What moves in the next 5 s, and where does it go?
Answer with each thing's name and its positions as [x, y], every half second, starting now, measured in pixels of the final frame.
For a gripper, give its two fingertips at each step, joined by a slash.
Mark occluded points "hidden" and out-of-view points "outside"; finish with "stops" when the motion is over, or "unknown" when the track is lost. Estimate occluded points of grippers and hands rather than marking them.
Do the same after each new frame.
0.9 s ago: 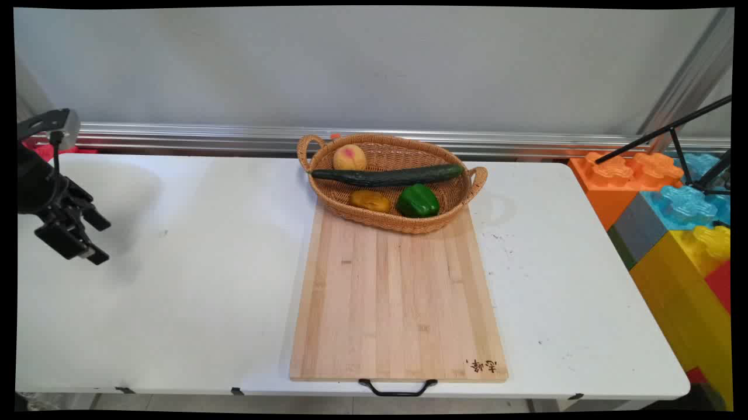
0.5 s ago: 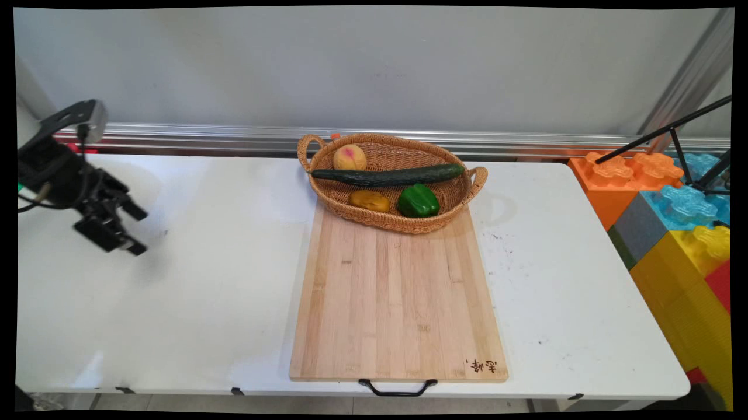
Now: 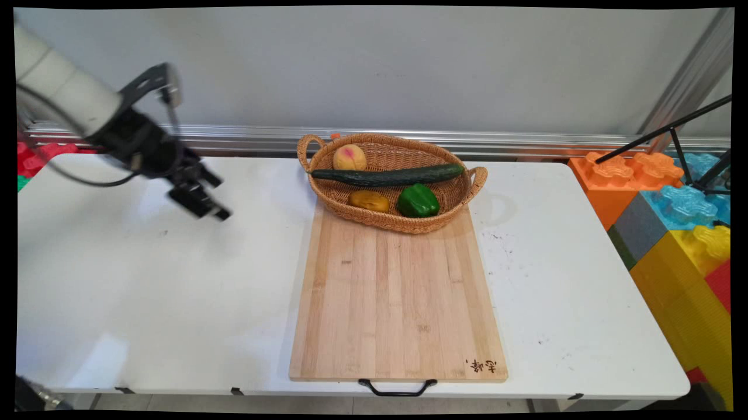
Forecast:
long green cucumber: [388, 176] [388, 176] [388, 176] [388, 176] [388, 176] [388, 174] [389, 159] [396, 193] [403, 233] [404, 277] [404, 303]
black robot gripper: [221, 182]/[227, 216] [312, 149]/[319, 181] [361, 136]/[373, 168] [376, 148]/[380, 180] [379, 160]/[376, 190] [379, 167]/[376, 186] [378, 153]/[375, 172] [376, 186]/[374, 206] [375, 226]/[372, 247] [377, 271]/[375, 293] [379, 297]/[376, 321]

